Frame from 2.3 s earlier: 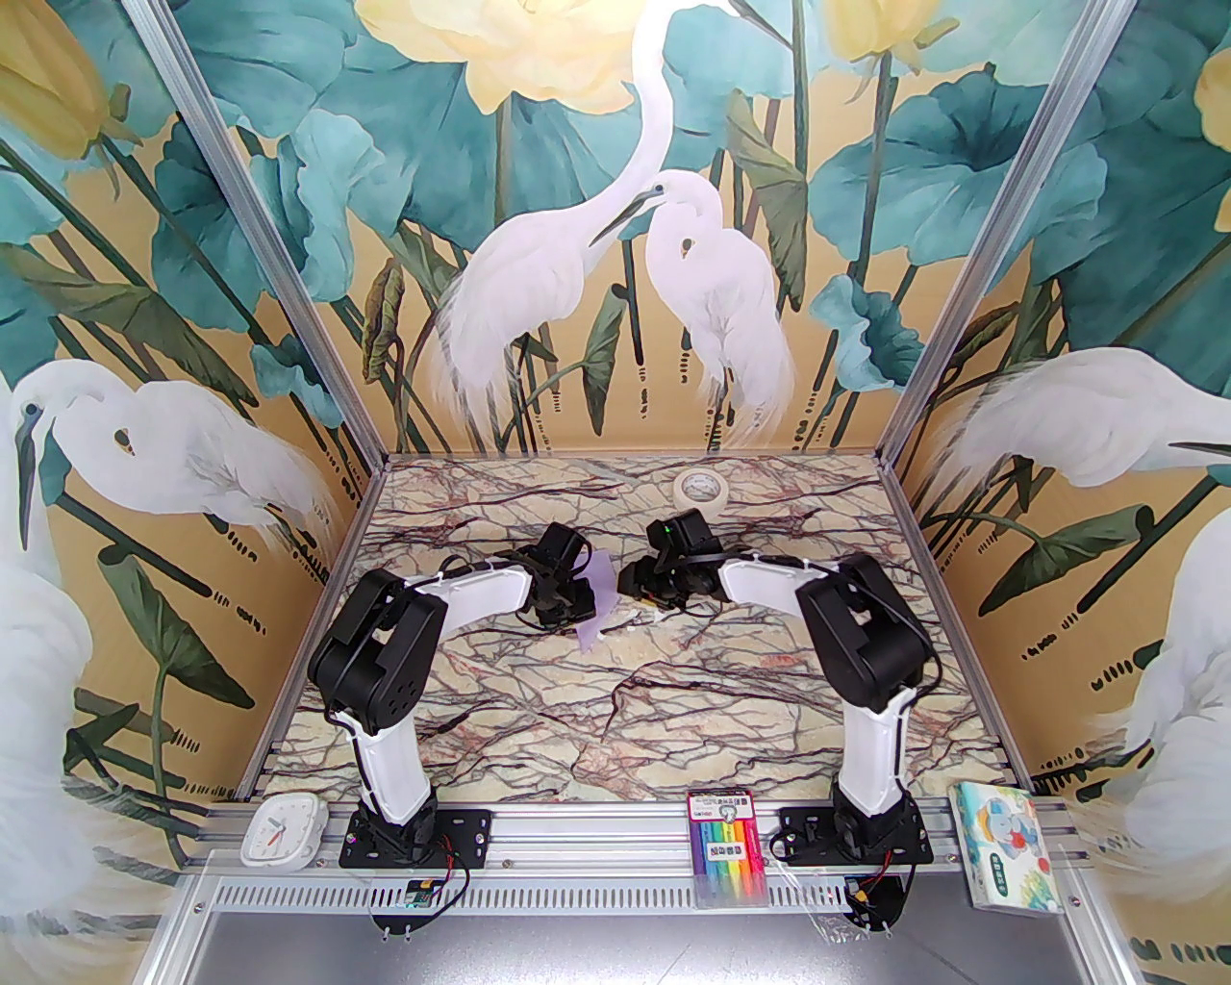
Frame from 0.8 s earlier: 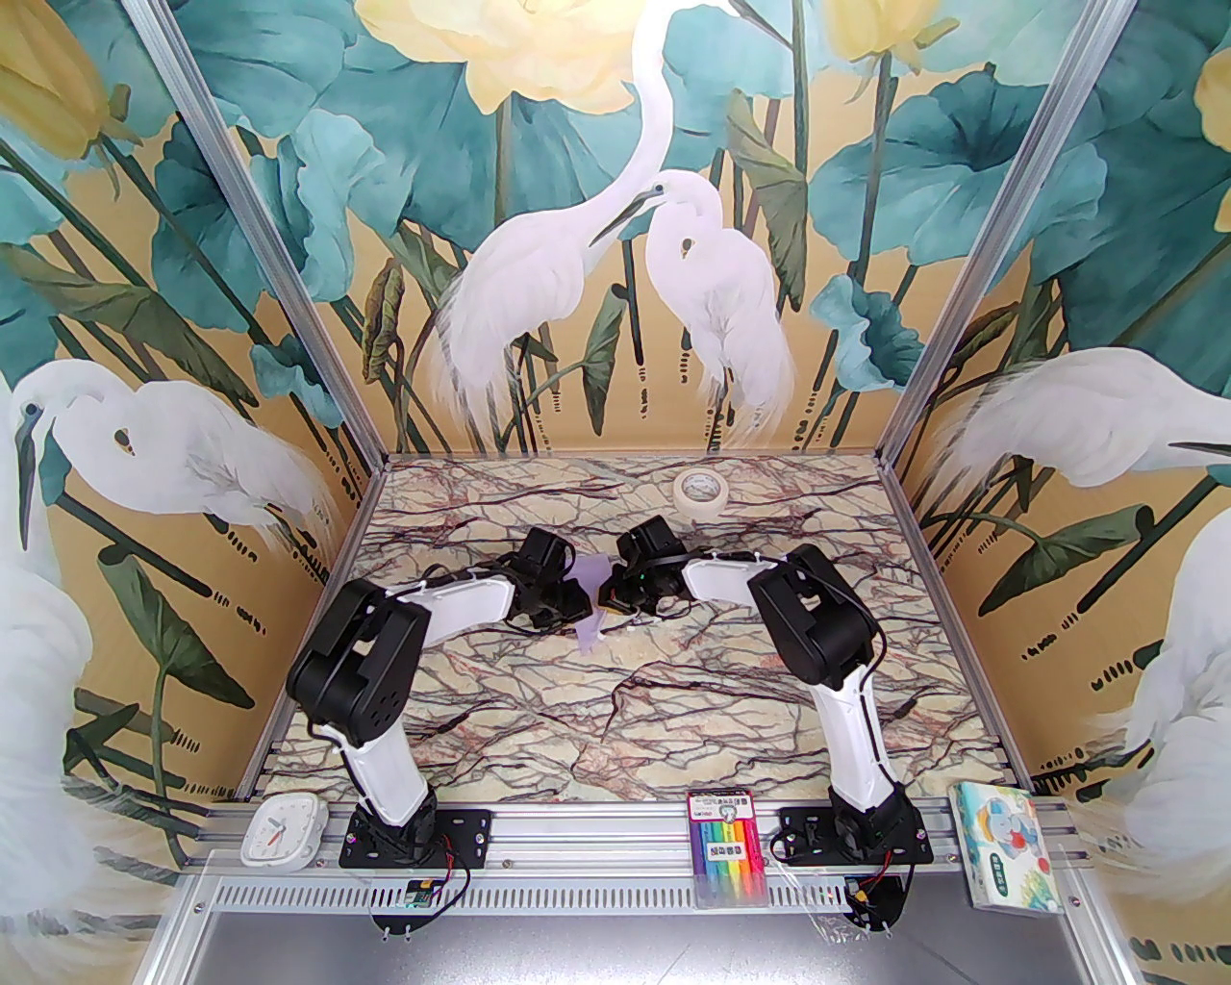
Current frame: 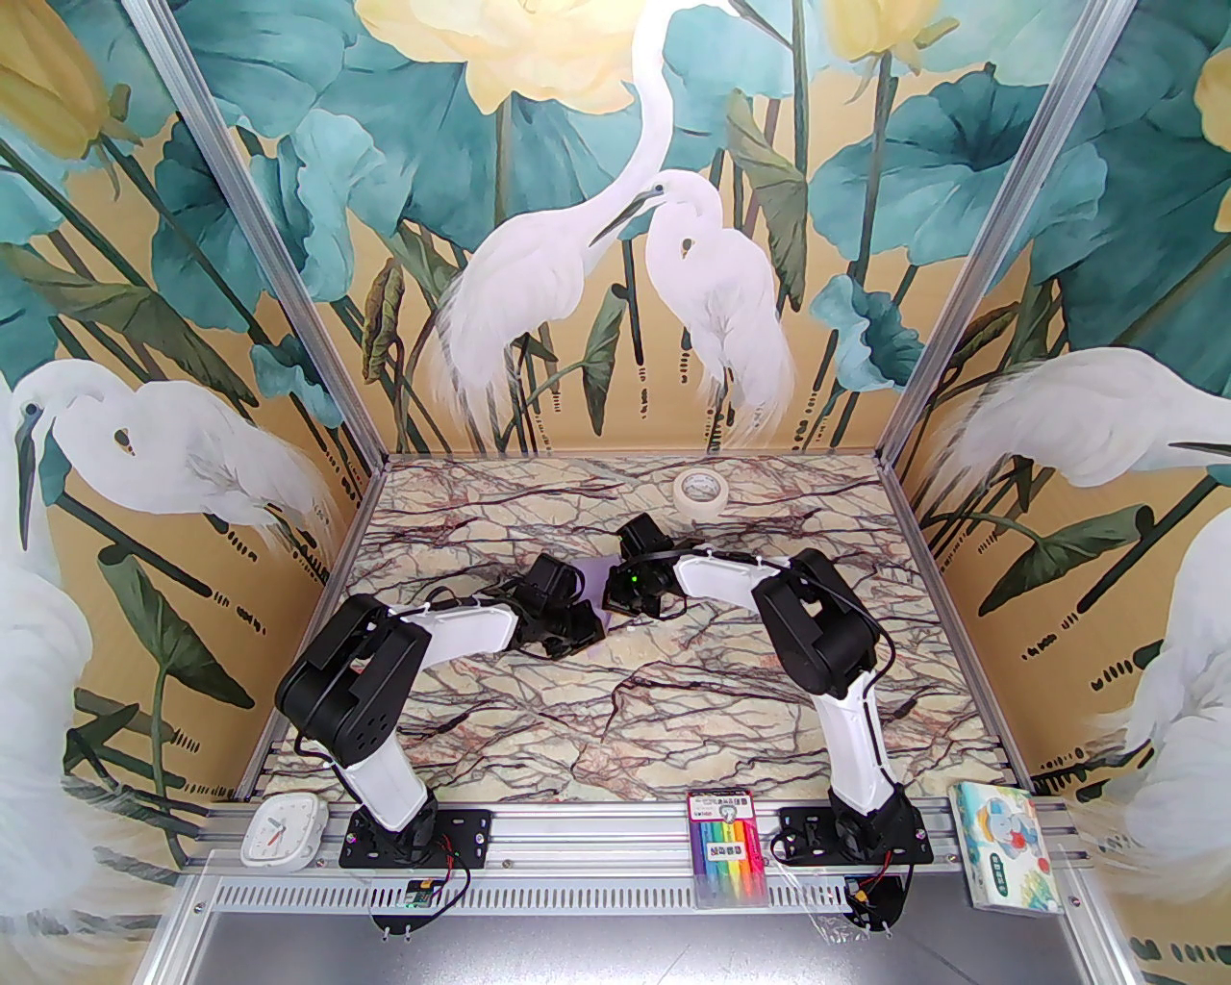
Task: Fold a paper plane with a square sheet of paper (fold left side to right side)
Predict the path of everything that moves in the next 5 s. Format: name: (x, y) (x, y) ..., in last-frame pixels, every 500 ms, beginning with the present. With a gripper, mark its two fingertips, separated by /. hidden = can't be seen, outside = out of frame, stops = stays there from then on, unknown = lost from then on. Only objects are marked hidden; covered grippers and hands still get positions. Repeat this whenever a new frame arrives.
left gripper: (602, 639)/(598, 631) (599, 654)/(595, 645) (597, 638)/(594, 628) (598, 610)/(596, 600) (600, 603)/(598, 594) (602, 596)/(600, 589) (604, 602)/(602, 594) stops
right gripper: (604, 608)/(606, 596) (604, 608)/(606, 596) (607, 605)/(609, 594) (612, 602)/(614, 591) (612, 602)/(614, 591) (612, 602)/(614, 591) (613, 597)/(615, 586) (615, 593)/(617, 581) (621, 591)/(623, 580) (630, 592)/(633, 580) (639, 593)/(642, 581)

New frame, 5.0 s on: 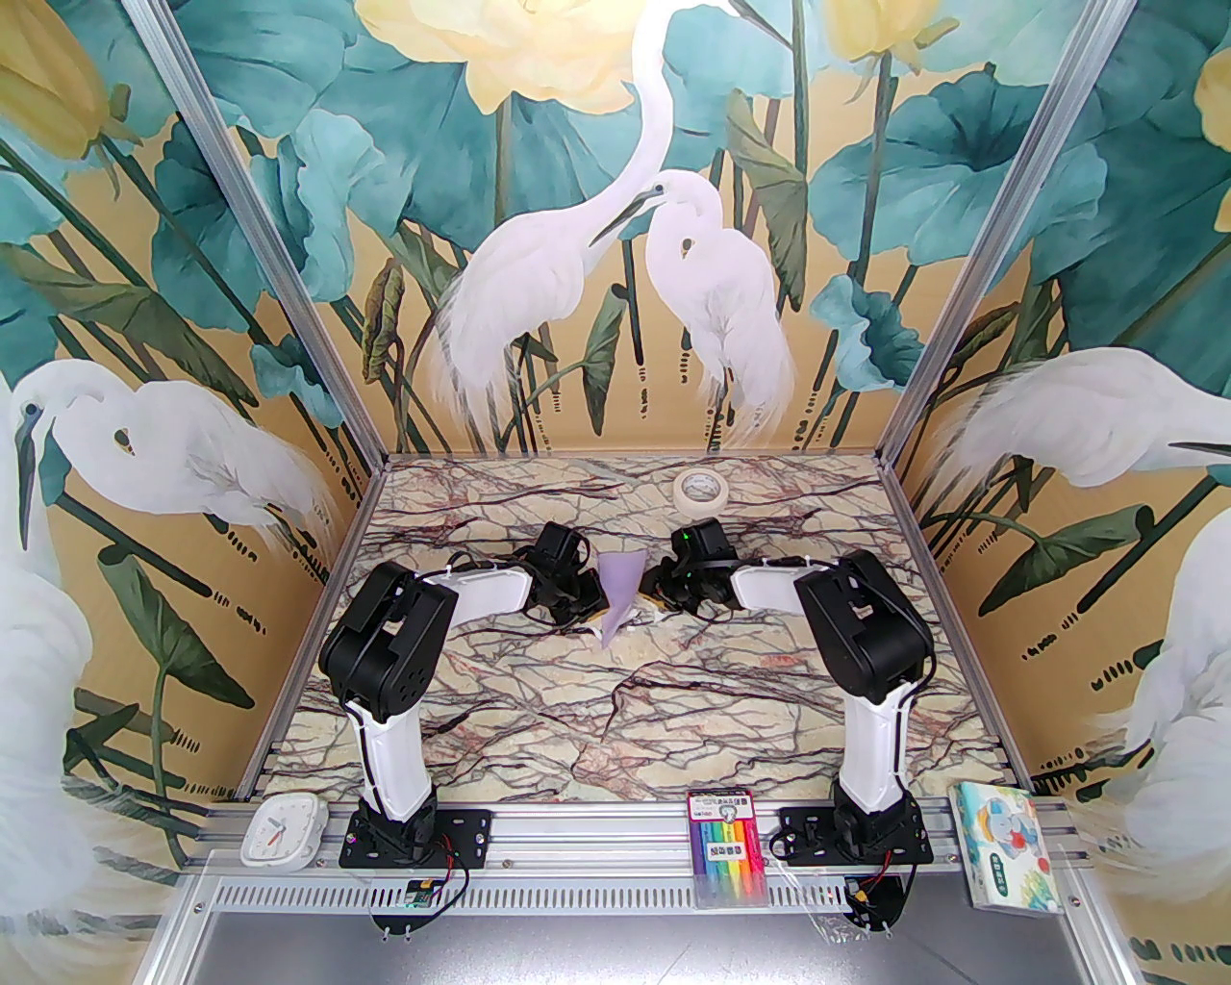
right gripper: (639, 593)/(642, 581) (624, 593)/(628, 579) (623, 593)/(625, 578) (623, 593)/(625, 577) (622, 591)/(624, 576) (619, 589)/(623, 575) stops

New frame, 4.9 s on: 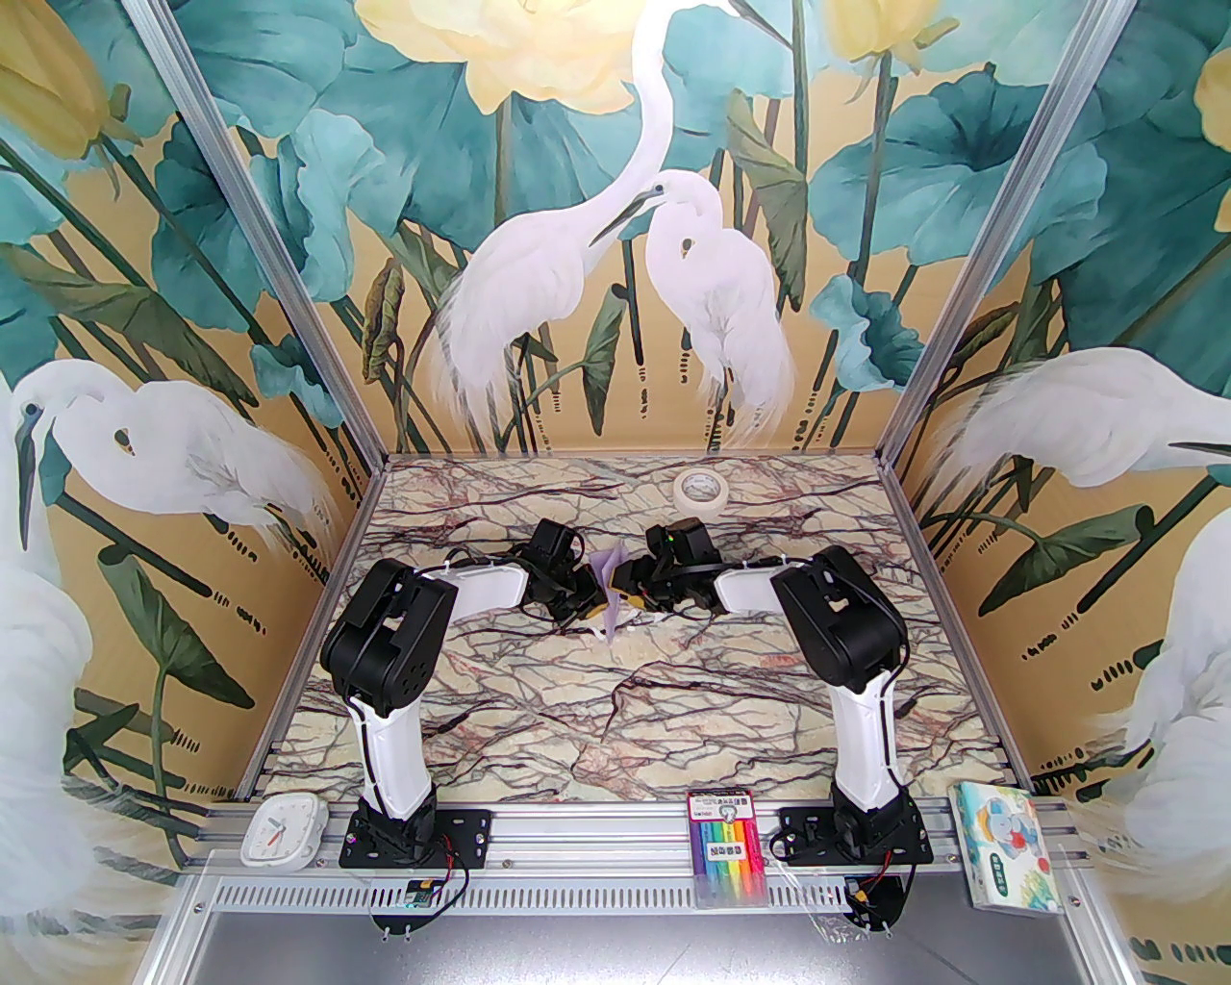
left gripper: (606, 606)/(602, 596) (604, 608)/(600, 598) (600, 598)/(594, 587) (600, 581)/(598, 567) stops
right gripper: (612, 587)/(615, 571) (610, 587)/(614, 571) (610, 587)/(614, 571) (610, 587)/(614, 571) (610, 587)/(614, 571) (610, 587)/(614, 571) (610, 587)/(614, 571) (623, 608)/(627, 593) (615, 613)/(618, 595) (606, 618)/(610, 598) (606, 622)/(611, 604)

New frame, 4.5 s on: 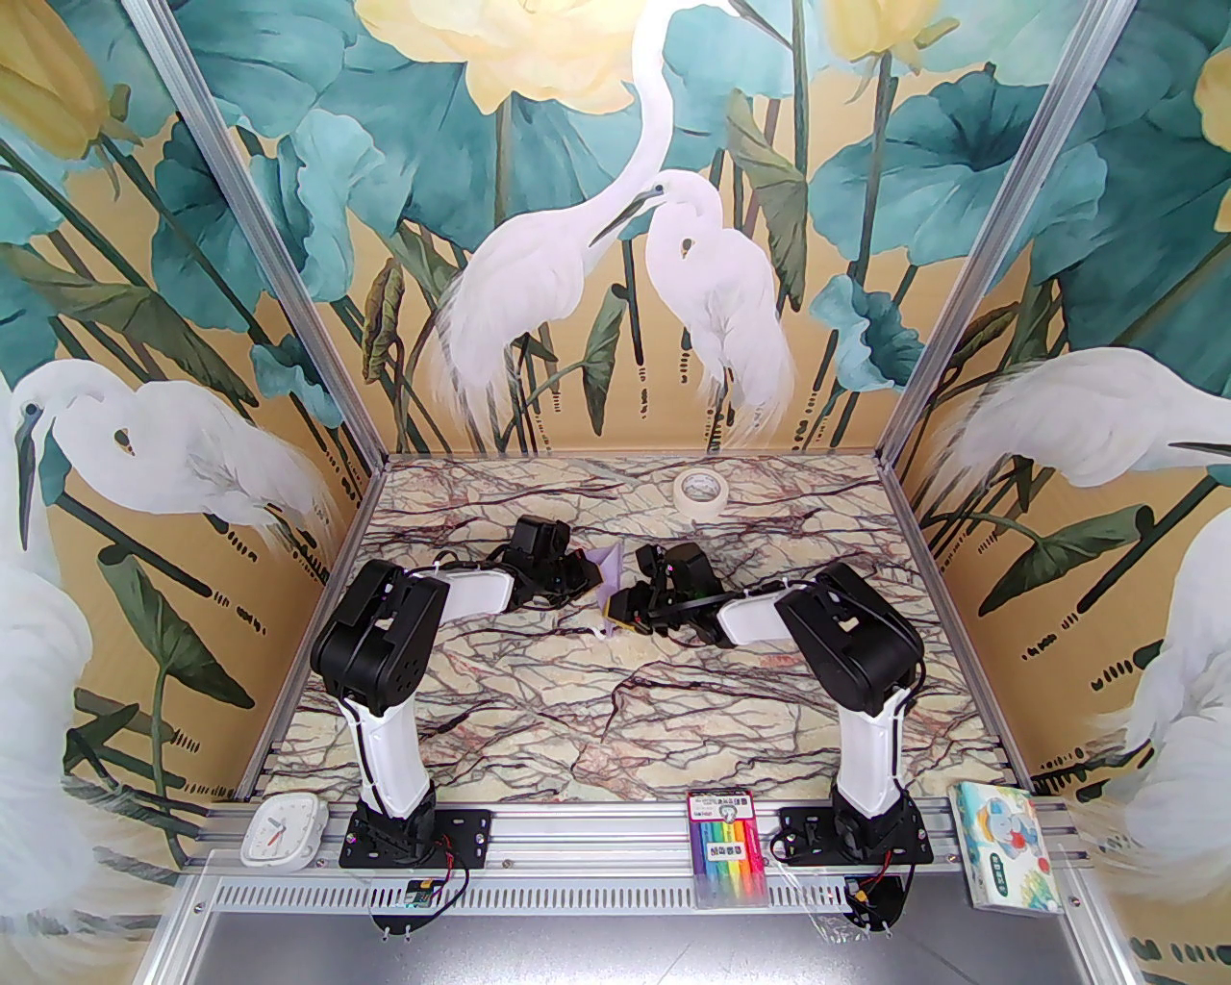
right gripper: (606, 618)/(610, 598) (606, 622)/(611, 604) (612, 618)/(617, 601) (623, 608)/(627, 593) (631, 595)/(635, 582) (631, 570)/(635, 558) (629, 559)/(632, 546) (626, 564)/(630, 551) (625, 575)/(629, 561) (624, 586)/(628, 571) (615, 602)/(618, 585)

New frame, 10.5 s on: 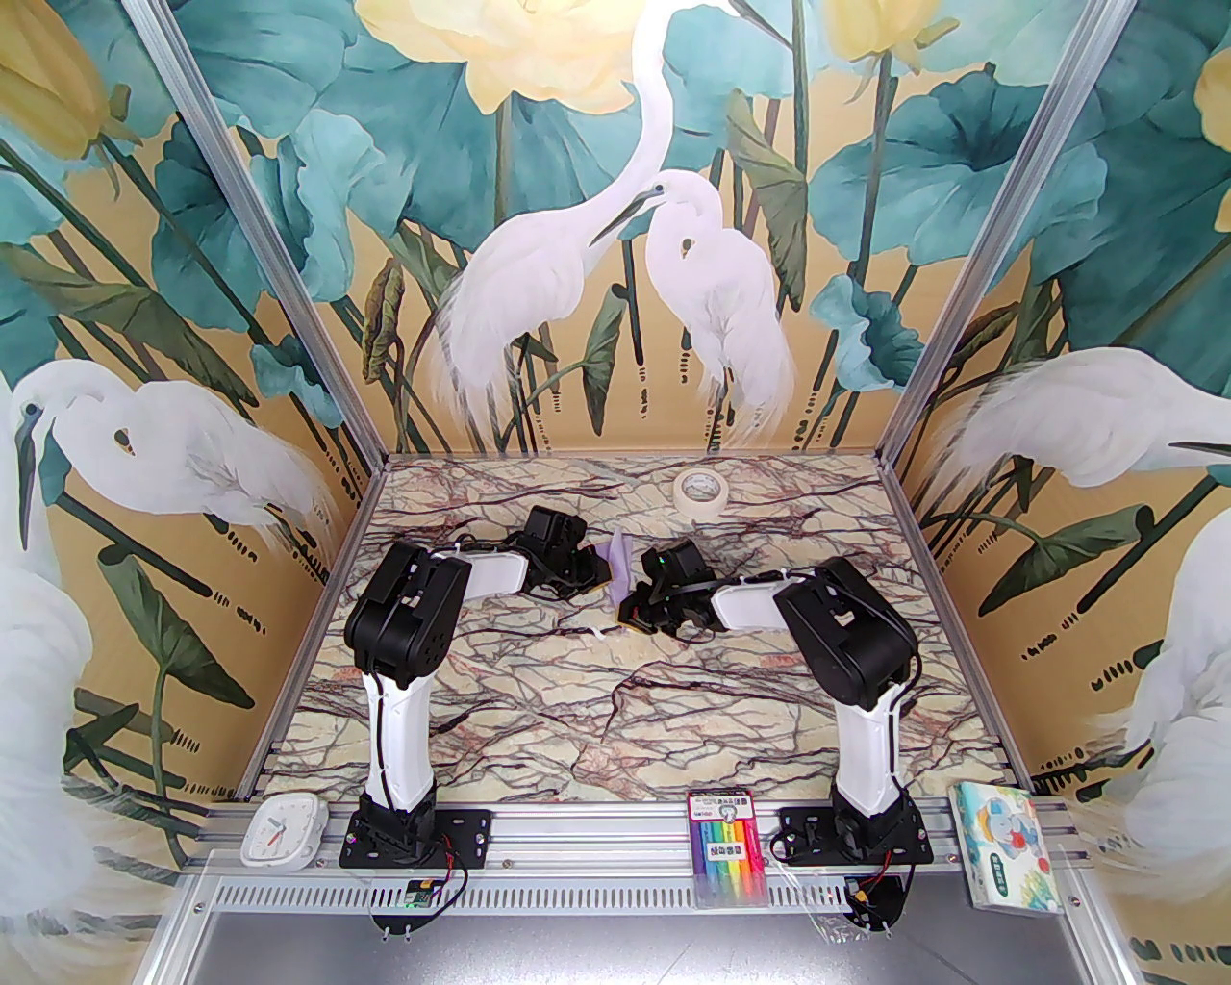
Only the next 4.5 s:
right gripper: (617, 621)/(621, 604) (620, 625)/(625, 608) (625, 634)/(630, 617) (622, 612)/(626, 595) (623, 614)/(627, 598) (623, 616)/(627, 600) (623, 604)/(627, 589) (623, 575)/(627, 560) (625, 589)/(629, 573) (633, 546)/(637, 533)

